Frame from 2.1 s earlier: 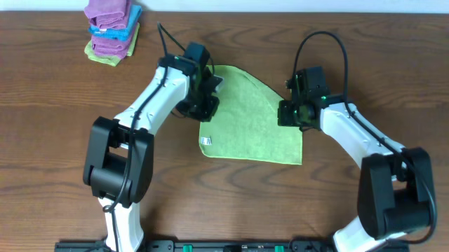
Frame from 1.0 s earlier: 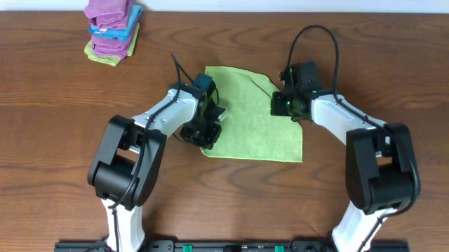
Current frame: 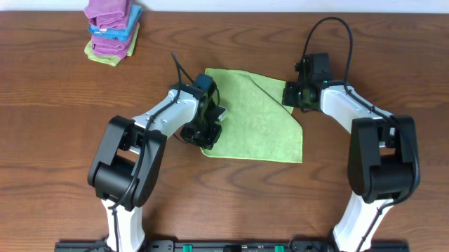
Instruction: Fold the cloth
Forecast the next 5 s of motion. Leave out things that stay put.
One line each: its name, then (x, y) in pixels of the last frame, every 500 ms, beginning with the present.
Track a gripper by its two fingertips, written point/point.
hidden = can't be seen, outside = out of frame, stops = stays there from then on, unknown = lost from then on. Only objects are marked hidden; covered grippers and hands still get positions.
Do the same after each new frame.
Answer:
left gripper: (209, 145)/(206, 143) (206, 148)/(202, 146) (202, 147)/(198, 145) (193, 130)/(189, 128) (188, 128)/(185, 127) (188, 150)/(187, 148) (191, 157)/(190, 154) (194, 154)/(193, 151) (197, 152)/(196, 149) (201, 153)/(201, 149) (202, 154)/(202, 150)
right gripper: (286, 99)/(286, 94) (294, 90)/(294, 86) (303, 82)/(304, 78) (316, 76)/(317, 72) (315, 94)/(316, 90) (294, 150)/(294, 146) (284, 175)/(284, 171) (279, 172)/(280, 168) (278, 167)/(278, 164) (283, 164)/(284, 161) (284, 159)/(285, 156)

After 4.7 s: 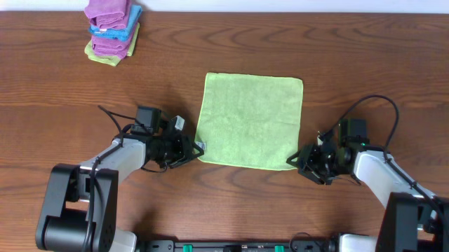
green cloth: (250, 121) (250, 121) (252, 120) (253, 118) (255, 116) (256, 112) stops
left gripper: (203, 154)/(203, 150) (202, 153)/(201, 150) (202, 148)/(201, 145) (203, 140)/(202, 137) (203, 133)/(203, 130) (205, 120)/(205, 117) (208, 106)/(207, 103) (215, 108)/(214, 104) (209, 102)/(210, 95) (211, 109)/(213, 101) (210, 117)/(213, 109)
right gripper: (286, 162)/(288, 160) (283, 157)/(284, 154) (286, 158)/(286, 155) (290, 160)/(291, 157) (294, 163)/(295, 160) (298, 147)/(298, 144) (300, 126)/(301, 123) (300, 130)/(300, 127) (300, 133)/(300, 130) stops

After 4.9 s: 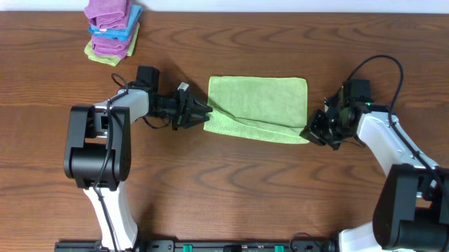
green cloth: (257, 109) (257, 109) (257, 109) (258, 107) (259, 103) (257, 100) (256, 92) stops
left gripper: (209, 118)/(213, 109) (212, 114)/(214, 108) (215, 110)/(216, 106) (217, 102)/(217, 100) (218, 92)/(217, 89) (215, 81)/(215, 79) (214, 68)/(213, 65) (214, 68)/(213, 65) (212, 78)/(212, 75) (211, 86)/(210, 83) (212, 70)/(211, 68)
right gripper: (300, 136)/(300, 133) (300, 137)/(301, 134) (300, 138)/(301, 135) (301, 130)/(302, 127) (303, 116)/(304, 113) (300, 104)/(301, 101) (298, 88)/(299, 85) (299, 84)/(299, 81) (298, 91)/(299, 88) (298, 97)/(299, 94) (300, 91)/(301, 88)

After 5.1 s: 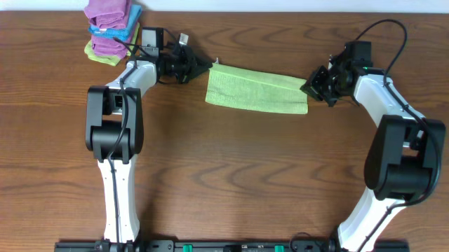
green cloth: (257, 90) (258, 92) (259, 92) (259, 92) (259, 92) (259, 92) (259, 92) (259, 92) (259, 93) (257, 99) (256, 103)
left gripper: (213, 67)/(212, 64) (213, 78)/(213, 75) (208, 80)/(218, 61) (221, 43)/(224, 34) (225, 44)/(223, 41) (224, 64)/(220, 63) (224, 75)/(220, 73) (224, 86)/(220, 84) (223, 91)/(218, 90) (221, 97)/(216, 95) (219, 101)/(215, 99)
right gripper: (300, 90)/(301, 87) (301, 99)/(302, 95) (318, 106)/(301, 92) (324, 76)/(313, 64) (326, 72)/(320, 63) (315, 82)/(314, 77) (303, 86)/(303, 82) (301, 86)/(301, 82) (297, 93)/(297, 89) (293, 98)/(293, 94) (292, 100)/(292, 95)

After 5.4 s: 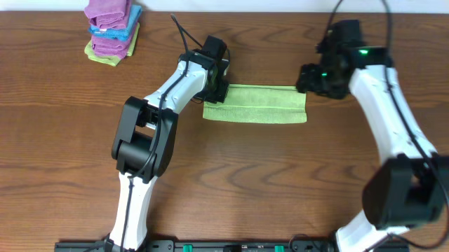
green cloth: (255, 104) (255, 104) (255, 104) (255, 104) (255, 105) (263, 106) (275, 103) (267, 103) (260, 103) stops
left gripper: (218, 101)/(214, 99) (218, 101)/(214, 99) (218, 101)/(214, 99) (218, 101)/(214, 99) (218, 101)/(214, 99) (219, 84)/(215, 83) (188, 58)/(185, 55) (151, 72)/(149, 66) (140, 95)/(139, 90) (139, 99)/(138, 94) (139, 93)/(138, 88)
right gripper: (298, 90)/(297, 84) (315, 99)/(313, 96) (314, 103)/(306, 96) (307, 105)/(294, 94) (296, 108)/(291, 102) (300, 107)/(299, 104) (309, 90)/(307, 87) (271, 89)/(269, 86) (250, 107)/(246, 104) (241, 109)/(237, 107) (232, 112)/(227, 109)

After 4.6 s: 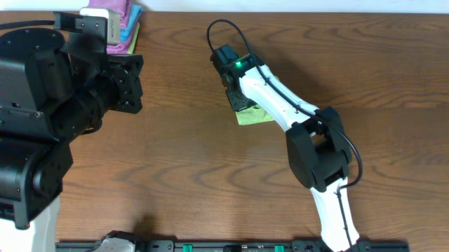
left gripper: (139, 99)/(138, 94) (139, 92)/(138, 86) (146, 69)/(144, 64) (169, 60)/(168, 55) (197, 74)/(199, 70) (205, 77)/(207, 74) (194, 77)/(194, 73) (212, 103)/(212, 100) (232, 102)/(232, 99) (241, 104)/(240, 101) (246, 103)/(246, 99)
right gripper: (239, 109)/(236, 107) (231, 112)/(224, 109) (237, 92)/(230, 90) (259, 77)/(253, 75) (282, 80)/(277, 78) (299, 83)/(294, 81) (304, 86)/(299, 85) (304, 87)/(299, 86) (303, 86)/(298, 84) (299, 84)/(294, 83) (290, 94)/(286, 92)

